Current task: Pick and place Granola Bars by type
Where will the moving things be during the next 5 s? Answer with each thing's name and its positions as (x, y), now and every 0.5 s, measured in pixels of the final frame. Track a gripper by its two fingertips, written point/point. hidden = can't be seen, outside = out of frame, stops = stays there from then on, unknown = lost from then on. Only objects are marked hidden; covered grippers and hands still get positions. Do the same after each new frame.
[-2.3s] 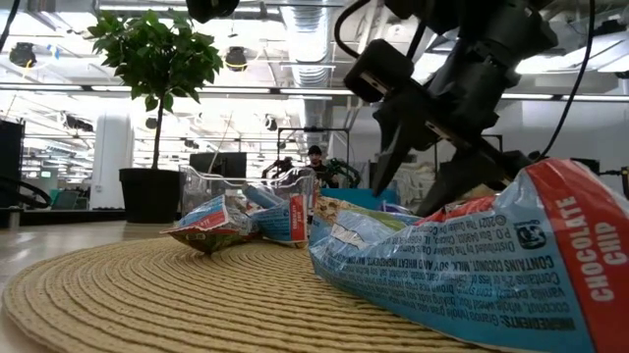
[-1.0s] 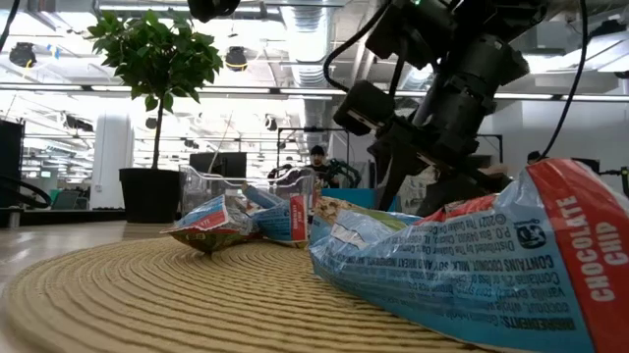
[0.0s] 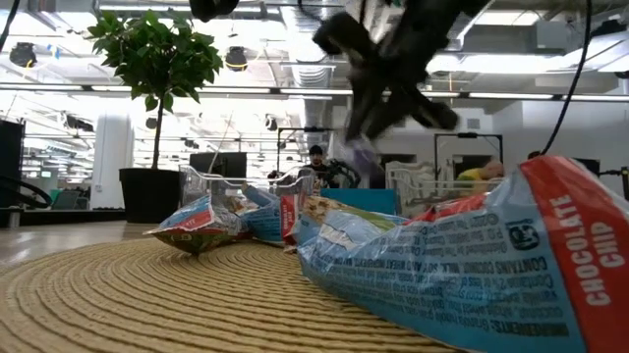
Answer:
purple-trimmed granola bar: (364, 160) (370, 157) (376, 155) hidden hidden hidden hidden hidden hidden hidden hidden
blue and purple granola bar: hidden hidden hidden hidden hidden hidden hidden hidden (391, 188) (357, 115) (341, 101)
robot's left gripper: outside (286, 10)/outside (285, 31)/(292, 21) (287, 30)/(293, 19) (284, 18)/(288, 3) (282, 19)/(287, 3) (282, 19)/(287, 3) (282, 21)/(288, 5) (281, 22)/(288, 7) (283, 20)/(289, 4) (286, 18)/(292, 2)
robot's right gripper: (347, 146)/(353, 150) (363, 121)/(367, 123) (367, 132)/(374, 134) (351, 122)/(367, 133) (441, 82)/(424, 100) (468, 138)/(431, 140) (474, 208)/(433, 204) (456, 240)/(414, 233) (442, 246)/(429, 244) (370, 102)/(367, 105) (352, 99)/(355, 102)

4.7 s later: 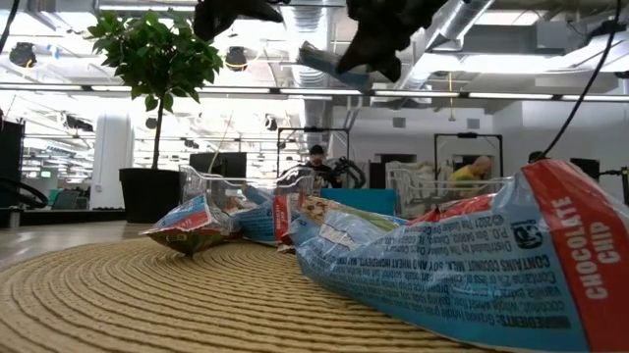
blue and purple granola bar: (334, 67) (346, 124) (355, 171) (356, 172) hidden hidden hidden hidden hidden hidden hidden
robot's left gripper: (283, 20)/(290, 4) (285, 22)/(292, 7) (278, 41)/(286, 30) (274, 47)/(282, 36) (280, 18)/outside (217, 23)/(213, 3) (196, 29)/(191, 8) (191, 26)/(187, 4) (188, 34)/(183, 14) (144, 53)/(130, 37) (160, 47)/(147, 36)
robot's right gripper: (339, 73)/(340, 77) (355, 126)/(358, 128) (358, 174)/(362, 176) (353, 166)/(363, 170) (332, 95)/(335, 105) (364, 97)/(349, 105) (359, 165)/(337, 167) (330, 170)/(308, 166) (308, 163)/(323, 175) (308, 179)/(340, 190) (303, 236)/(342, 245)

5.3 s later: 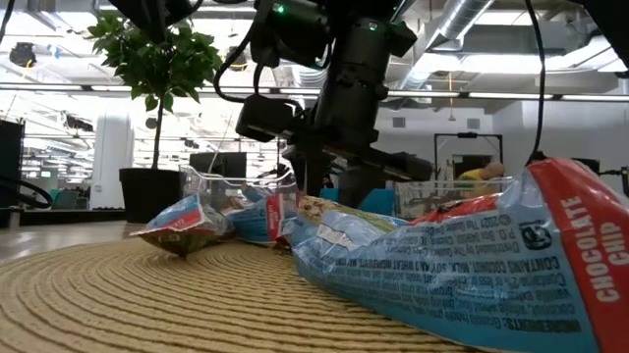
blue and purple granola bar: hidden (308, 184) (337, 128) hidden hidden hidden hidden hidden hidden hidden hidden
blue and red granola bar: (254, 221) (245, 211) (254, 220) stops
robot's left gripper: (161, 40)/(148, 29) (186, 26)/(177, 12) (236, 15)/(240, 7) (250, 34)/(257, 28) (251, 34)/(258, 28) (252, 33)/(258, 26) (230, 21)/(233, 9) (231, 59)/(232, 43) (210, 141)/(198, 134) (225, 205)/(204, 215) (251, 204)/(228, 214)
robot's right gripper: (307, 233)/(328, 238) (293, 171)/(306, 175) (328, 126)/(335, 126) (349, 144)/(355, 144) (348, 148)/(354, 148) (335, 141)/(349, 143) (337, 87)/(341, 102) (456, 84)/(448, 114) (529, 89)/(506, 127) (518, 72)/(508, 116) (511, 72)/(504, 116)

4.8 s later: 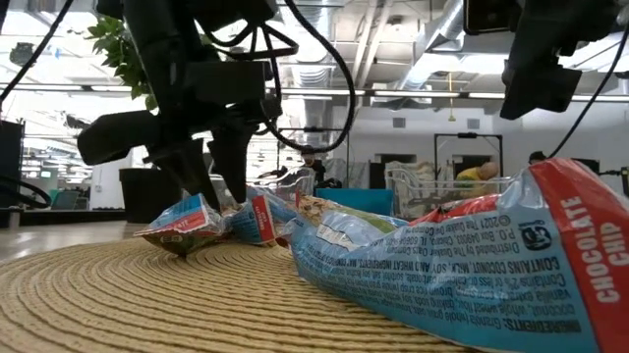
blue and red granola bar: (254, 220) (259, 221) (285, 209) (323, 175) (349, 131) (375, 88) (400, 102) (425, 130) (440, 147) hidden hidden
blue and red granola bar: (183, 227) (185, 227) (198, 226) stops
robot's left gripper: (240, 203)/(217, 214) (244, 228)/(216, 238) (262, 224)/(247, 231) (323, 162)/(323, 162) (374, 78)/(374, 78) (382, 67)/(382, 67) (380, 71)/(380, 70) (355, 98)/(372, 82) (358, 92)/(377, 69) (359, 90)/(378, 67) (320, 98)/(341, 75)
robot's right gripper: (515, 70)/(507, 115) (506, 71)/(500, 115) (493, 65)/(489, 111) (438, 72)/(454, 110) (389, 72)/(410, 102) (372, 64)/(386, 86) (378, 74)/(381, 79) (407, 114)/(408, 116) (422, 121)/(424, 121) (443, 129)/(449, 129) (426, 109)/(440, 112)

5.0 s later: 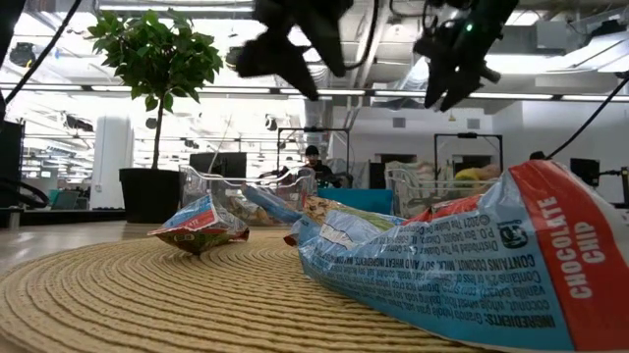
blue and red granola bar: (200, 226) (200, 226) (202, 226) (205, 227) (207, 227) (293, 47) hidden hidden hidden hidden (429, 74)
blue and red granola bar: (351, 238) (351, 238) (359, 238) (367, 238) (375, 238) stops
chocolate chip granola bar: (470, 260) (470, 260) (478, 260) (487, 260) (495, 260) stops
round woven placemat: (293, 292) (293, 292) (301, 292) (309, 292) (316, 292) stops
robot's left gripper: (320, 98)/(341, 75) (185, 158)/(223, 146) (190, 198)/(232, 188) (194, 259)/(240, 249) (224, 239)/(230, 237) (302, 76)/(306, 73) outside outside outside outside (343, 44)/(359, 18)
robot's right gripper: (426, 109)/(440, 112) (426, 82)/(439, 89) (423, 80)/(435, 87) (422, 78)/(433, 86) (420, 75)/(429, 84) (396, 35)/(403, 55) outside/(371, 8) outside outside outside (406, 84)/(407, 86)

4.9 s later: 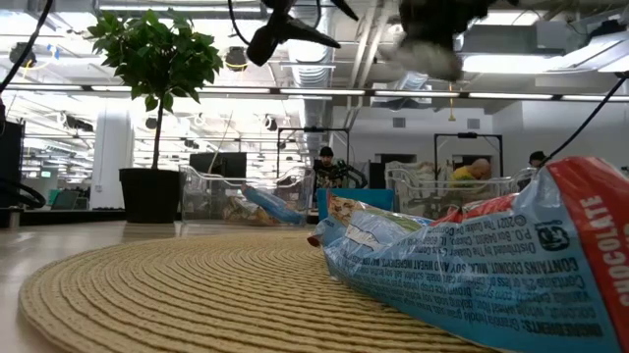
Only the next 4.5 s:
blue and red granola bar: (423, 59) (455, 132) (444, 207) hidden hidden hidden hidden hidden hidden hidden
blue and red granola bar: (375, 238) (375, 238) (375, 238) (375, 238) (375, 238) (375, 238) (381, 233) (388, 217) (346, 105) (330, 45)
robot's left gripper: (342, 44)/(357, 21) (346, 39)/(363, 9) (346, 36)/(362, 4) (338, 21)/outside (337, 107)/(343, 81) (370, 180)/(364, 167) (350, 250)/(337, 253) (347, 246)/(346, 246) (320, 103)/(322, 101) (305, 54)/(310, 52)
robot's right gripper: (392, 50)/(392, 52) (434, 120)/(436, 120) (435, 122)/(444, 124) (416, 85)/(422, 103) (481, 25)/(467, 61) (513, 2)/(495, 44) outside/(487, 32) outside/(485, 30) (463, 20)/(464, 44) (394, 8)/(399, 35)

